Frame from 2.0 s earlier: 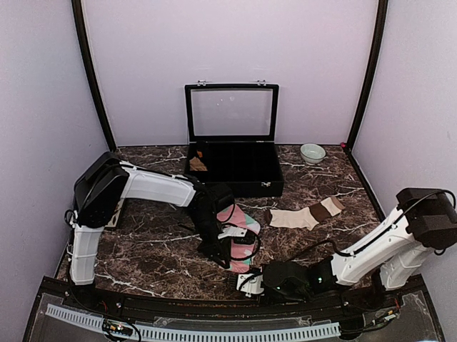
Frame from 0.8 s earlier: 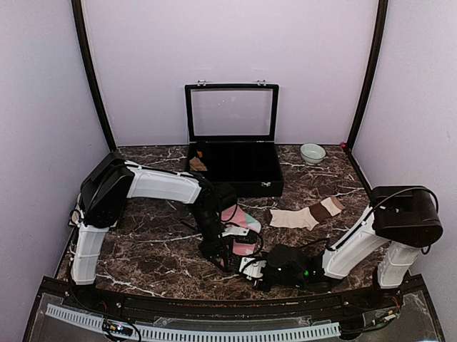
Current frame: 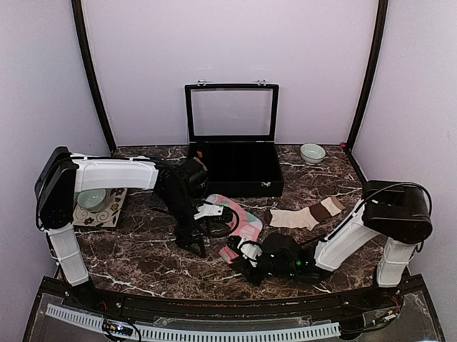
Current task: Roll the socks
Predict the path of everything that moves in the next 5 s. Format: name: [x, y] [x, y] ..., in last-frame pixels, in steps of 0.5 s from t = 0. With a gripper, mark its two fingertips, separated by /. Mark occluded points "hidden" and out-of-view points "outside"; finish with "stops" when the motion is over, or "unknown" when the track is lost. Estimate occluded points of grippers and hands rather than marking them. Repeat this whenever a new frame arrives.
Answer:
pink and mint sock: [241, 226] [241, 225] [241, 226] [241, 226] [241, 226] [241, 226] [240, 230] [237, 237] [234, 248] stops
robot's left gripper: [210, 235]/[204, 256] [227, 252]/[214, 274] [234, 254]/[222, 271] [236, 252]/[227, 266] [235, 250]/[228, 262] [233, 252]/[229, 259] [231, 254]/[230, 255] [218, 274]/[218, 275] [217, 285]/[216, 286] [220, 280]/[220, 280] [221, 279]/[221, 279]
robot's right gripper: [231, 267]/[233, 264] [240, 264]/[241, 262] [242, 263]/[242, 263] [242, 263]/[242, 263] [242, 264]/[243, 264] [242, 264]/[243, 264] [248, 263]/[251, 261] [252, 255]/[256, 254] [264, 288]/[268, 280] [247, 296]/[249, 283] [234, 294]/[235, 281]

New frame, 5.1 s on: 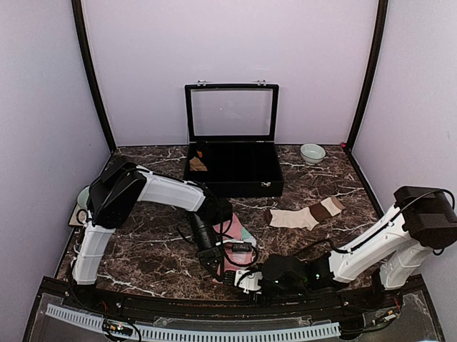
robot's left gripper: [221, 279]/[221, 279] [221, 278]/[221, 279] [221, 278]/[221, 278] [220, 272]/[219, 277] [206, 249]/[205, 261] [221, 270]/[215, 283] [233, 267]/[226, 277] [234, 267]/[229, 275] [232, 271]/[231, 272] [231, 273]/[230, 274] [225, 278]/[225, 279]
robot's right gripper: [233, 292]/[235, 278] [230, 288]/[231, 276] [232, 287]/[235, 277] [234, 279]/[235, 278] [240, 279]/[240, 279] [243, 275]/[244, 274] [243, 274]/[243, 274] [243, 275]/[244, 274] [245, 275]/[246, 273] [262, 275]/[267, 268] [254, 286]/[258, 274]

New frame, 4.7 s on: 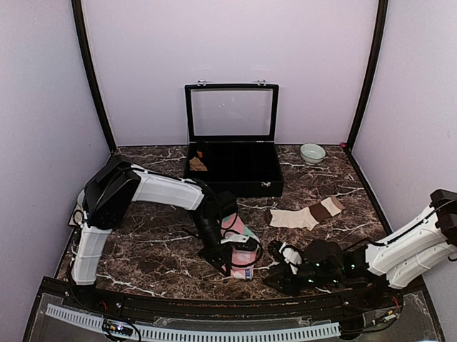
robot's left gripper: [228, 275]/[227, 276] [226, 277]/[225, 278] [226, 277]/[226, 278] [226, 275]/[226, 278] [223, 267]/[222, 274] [209, 234]/[207, 259] [219, 243]/[213, 265] [231, 270]/[225, 281] [230, 270]/[224, 281] [230, 271]/[229, 272] [230, 271]/[229, 273]
robot's right gripper: [263, 281]/[268, 272] [240, 288]/[244, 275] [233, 288]/[236, 274] [237, 282]/[239, 275] [239, 278]/[239, 278] [241, 279]/[241, 279] [241, 278]/[241, 278] [242, 278]/[242, 278] [242, 278]/[242, 278] [244, 277]/[244, 277] [255, 274]/[260, 271]

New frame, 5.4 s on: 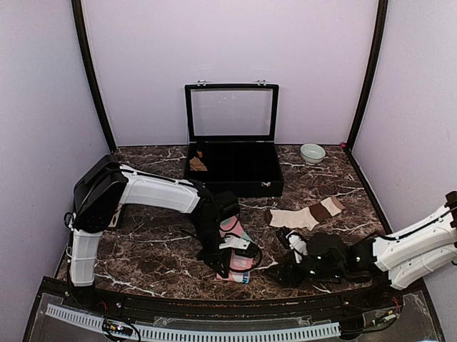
robot's left gripper: [226, 276]/[225, 277] [227, 276]/[226, 277] [226, 273]/[226, 274] [226, 273]/[226, 273] [226, 272]/[226, 272] [225, 271]/[226, 272] [213, 256]/[214, 263] [215, 250]/[213, 259] [230, 262]/[226, 271] [214, 252]/[211, 263] [230, 271]/[226, 280]
robot's right gripper: [265, 271]/[277, 260] [293, 237]/[312, 224] [260, 275]/[272, 252] [242, 284]/[246, 264] [234, 283]/[236, 268] [235, 275]/[235, 274] [239, 274]/[239, 273] stops

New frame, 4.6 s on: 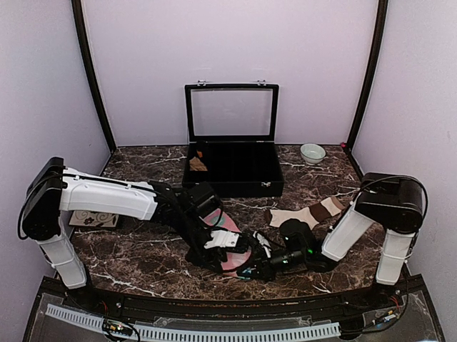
robot's left gripper: [225, 260]/[221, 272] [230, 269]/[226, 279] [228, 270]/[224, 279] [235, 257]/[231, 272] [230, 265]/[226, 276] [228, 265]/[225, 275] [230, 260]/[228, 267] [229, 266]/[228, 270] [232, 263]/[232, 265] stops
robot's right gripper: [241, 275]/[241, 274] [241, 274]/[241, 274] [241, 274]/[242, 274] [241, 274]/[242, 274] [241, 274]/[242, 274] [241, 274]/[242, 274] [241, 274]/[242, 274] [241, 274]/[242, 274] [247, 271]/[250, 267] [262, 273]/[267, 267] [271, 252]/[291, 231]

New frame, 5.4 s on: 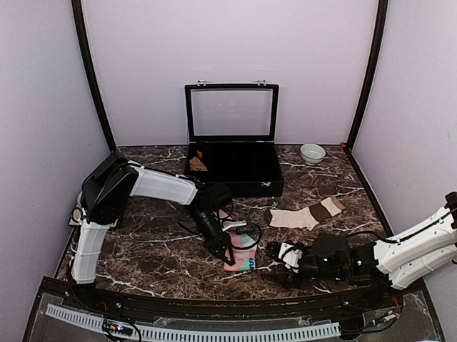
pink and mint sock: [236, 239] [235, 239] [232, 239] [228, 239] [225, 239] [221, 242] [219, 244] [219, 244] [222, 244] [227, 242] [230, 242]
robot's left gripper: [231, 264]/[231, 265] [229, 263]/[229, 264] [229, 264]/[229, 265] [225, 264]/[225, 265] [210, 246]/[211, 253] [200, 238]/[199, 248] [212, 265]/[208, 275] [218, 267]/[215, 276] [219, 269]/[218, 271] [223, 264]/[223, 265] [223, 265]/[223, 267]
robot's right gripper: [261, 274]/[268, 252] [243, 280]/[243, 264] [239, 277]/[240, 264] [233, 269]/[233, 265] [231, 269]/[231, 267] [228, 276]/[228, 274] [228, 275]/[228, 274] [228, 275]/[229, 274] [229, 274]/[229, 274] [242, 271]/[245, 266] [259, 278]/[262, 269]

